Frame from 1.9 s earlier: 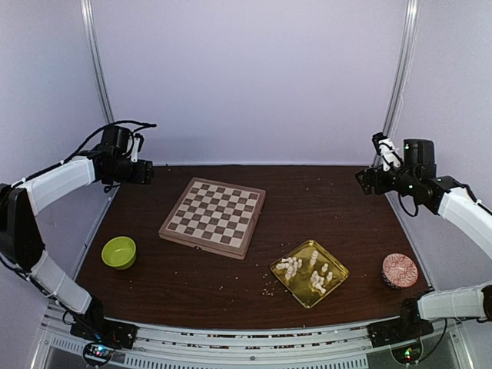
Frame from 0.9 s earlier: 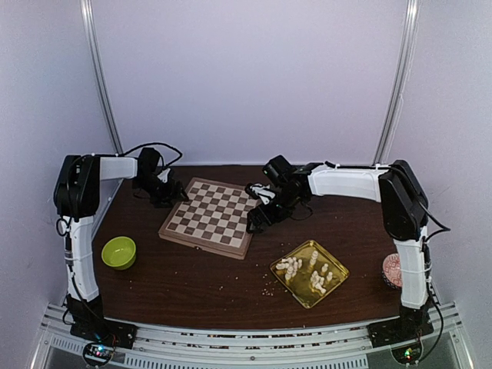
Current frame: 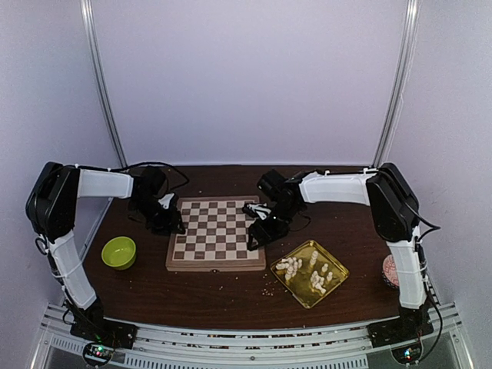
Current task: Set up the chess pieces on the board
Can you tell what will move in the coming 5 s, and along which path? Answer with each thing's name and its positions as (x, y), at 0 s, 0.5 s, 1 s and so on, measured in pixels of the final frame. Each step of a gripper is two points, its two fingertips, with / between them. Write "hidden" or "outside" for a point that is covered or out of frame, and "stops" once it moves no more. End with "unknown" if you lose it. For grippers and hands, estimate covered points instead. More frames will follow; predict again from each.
wooden chessboard: (217, 232) (212, 245) (213, 247) (213, 247) (213, 247) (213, 247) (213, 247) (213, 247) (214, 247) (219, 249) (224, 251)
gold square tray: (309, 273) (309, 273) (309, 273) (309, 273) (309, 271) (308, 263) (308, 250) (308, 242) stops
tall white chess piece: (314, 258) (314, 258) (314, 258) hidden hidden hidden hidden (309, 229) hidden hidden hidden
white chess piece: (289, 273) (289, 273) (289, 273) hidden (289, 271) (290, 263) (290, 251) (291, 244) hidden hidden hidden
white chess piece: (294, 270) (294, 270) (294, 270) hidden (294, 268) (294, 260) (295, 248) (295, 241) hidden hidden hidden
robot's left gripper: (173, 235)/(185, 233) (169, 245)/(181, 244) (165, 227)/(181, 228) (158, 216)/(175, 219) (156, 217)/(174, 220) (156, 217)/(174, 220) (158, 218)/(176, 222) (160, 222)/(179, 225) (160, 239)/(183, 240) (167, 249)/(188, 248) (175, 262)/(196, 264)
robot's right gripper: (249, 250)/(264, 244) (247, 270)/(261, 262) (269, 242)/(283, 220) (317, 303)/(314, 285) (311, 308)/(307, 291) (310, 308)/(308, 294) (317, 278)/(318, 266) (317, 274)/(318, 258) (266, 272)/(268, 257) (263, 285)/(267, 269) (273, 293)/(274, 276)

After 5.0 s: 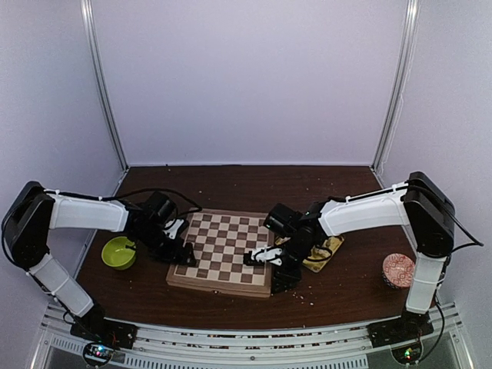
wooden chessboard: (224, 251) (228, 255) (233, 259) stops
tall white chess piece: hidden hidden (315, 228) (315, 228) (315, 228) (315, 228) (314, 228) (308, 228) (294, 231) (279, 234) (256, 246)
robot's left gripper: (175, 262)/(196, 264) (181, 279)/(202, 283) (180, 249)/(204, 257) (205, 196)/(232, 209) (220, 200)/(242, 209) (223, 204)/(245, 213) (226, 209)/(247, 217) (226, 213)/(247, 221) (228, 217)/(247, 227) (187, 169)/(207, 176) (157, 161)/(179, 165)
robot's right gripper: (273, 293)/(274, 276) (288, 301)/(288, 283) (308, 284)/(309, 265) (330, 224)/(339, 213) (315, 219)/(322, 212) (315, 227)/(320, 222) (313, 227)/(316, 224) (312, 221)/(315, 218) (309, 220)/(311, 218) (292, 224)/(291, 220) (250, 251)/(249, 247)

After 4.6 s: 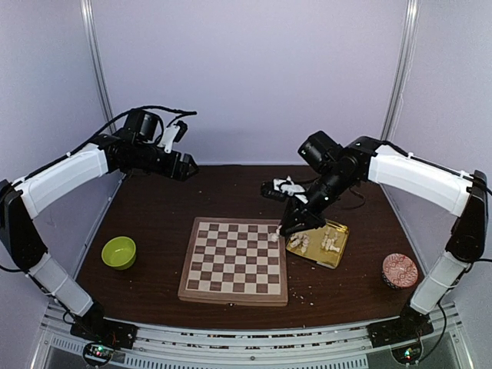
tall white chess piece: (275, 234) (248, 251) (241, 269) (238, 276) (237, 279) (237, 282) (235, 285) (231, 285) (227, 284) stops
robot's left gripper: (177, 166)/(198, 171) (152, 156)/(174, 160) (145, 152)/(168, 157) stops
robot's right gripper: (281, 234)/(281, 230) (245, 253)/(245, 248) (242, 269)/(242, 264) (238, 281)/(238, 277) (236, 282)/(236, 278) (237, 283)/(236, 278) (236, 284)/(236, 280) (231, 285)/(231, 281) stops

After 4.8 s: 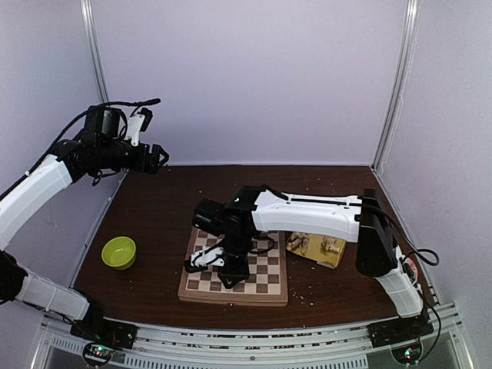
white chess piece: (304, 247) (304, 247) (304, 247) (304, 247) (304, 247) (304, 247) (304, 247) (304, 247) (303, 245) (302, 240) (286, 244)
robot's left gripper: (145, 152)/(168, 158) (145, 152)/(168, 158) (146, 153)/(169, 158) (164, 181)/(185, 185) (206, 208)/(222, 219) (219, 200)/(237, 208) (220, 201)/(238, 209) (220, 201)/(238, 209) (219, 204)/(237, 211) (217, 204)/(235, 212) (201, 196)/(219, 206)
robot's right gripper: (228, 287)/(228, 282) (227, 285)/(227, 280) (228, 287)/(227, 276) (283, 257)/(285, 242) (313, 237)/(317, 230) (304, 241)/(307, 236) (303, 244)/(305, 240) (304, 247)/(307, 242) (305, 245)/(306, 242) (304, 235)/(305, 232) (296, 248)/(296, 244)

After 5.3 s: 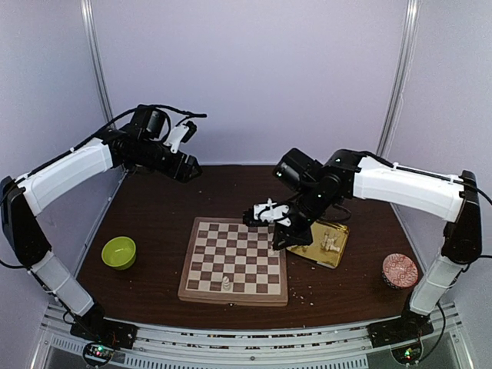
white chess piece: (272, 249) (255, 266) (247, 278) (243, 283) (238, 285) stops
robot's left gripper: (183, 166)/(201, 174) (168, 166)/(186, 174) (160, 160)/(180, 168) (160, 160)/(180, 168) (160, 160)/(180, 168) (160, 160)/(180, 168) (160, 160)/(180, 169) (160, 160)/(180, 169) (161, 161)/(180, 170) (164, 165)/(184, 174) (165, 166)/(184, 175)
robot's right gripper: (275, 248)/(275, 244) (247, 264)/(246, 260) (250, 277)/(249, 273) (242, 283)/(241, 279) (237, 282)/(237, 279) (238, 283)/(237, 279) (238, 284)/(238, 278) (242, 287)/(242, 276) (285, 245)/(287, 235) (305, 235)/(309, 228) (302, 239)/(306, 233)

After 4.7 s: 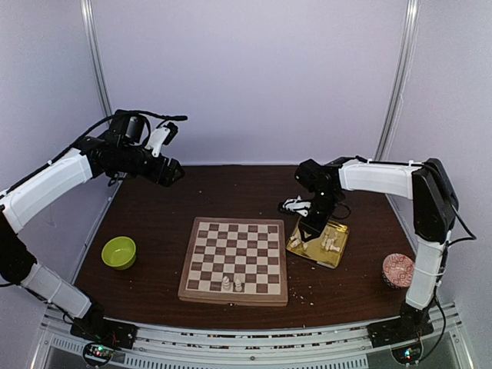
white chess piece: (305, 244) (305, 245) (306, 246) (307, 247) (300, 250) (282, 262) (263, 274) (250, 285) hidden hidden hidden
robot's right gripper: (304, 240)/(308, 233) (302, 240)/(305, 236) (305, 245)/(309, 240) (309, 245)/(311, 243) (306, 246)/(308, 243) (284, 234)/(285, 231) (261, 271)/(261, 266) (251, 285)/(250, 281) stops

